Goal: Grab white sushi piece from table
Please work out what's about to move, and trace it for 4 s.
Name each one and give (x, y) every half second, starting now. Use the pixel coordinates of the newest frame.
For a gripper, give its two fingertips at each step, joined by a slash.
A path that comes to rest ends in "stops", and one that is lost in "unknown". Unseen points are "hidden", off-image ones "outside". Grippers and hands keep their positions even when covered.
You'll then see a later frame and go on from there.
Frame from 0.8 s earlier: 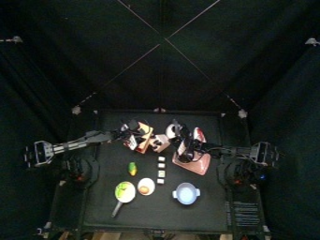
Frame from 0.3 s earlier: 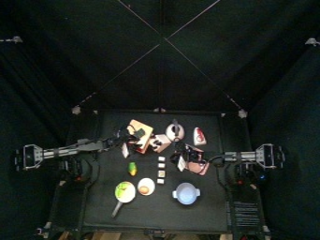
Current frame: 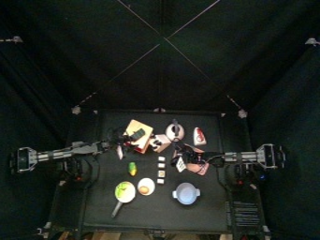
robot's right gripper: (168, 163)/(168, 163) (169, 165)/(170, 165) (170, 161)/(170, 161) (163, 158)/(167, 156) (162, 158)/(170, 155) (158, 160)/(166, 157) stops

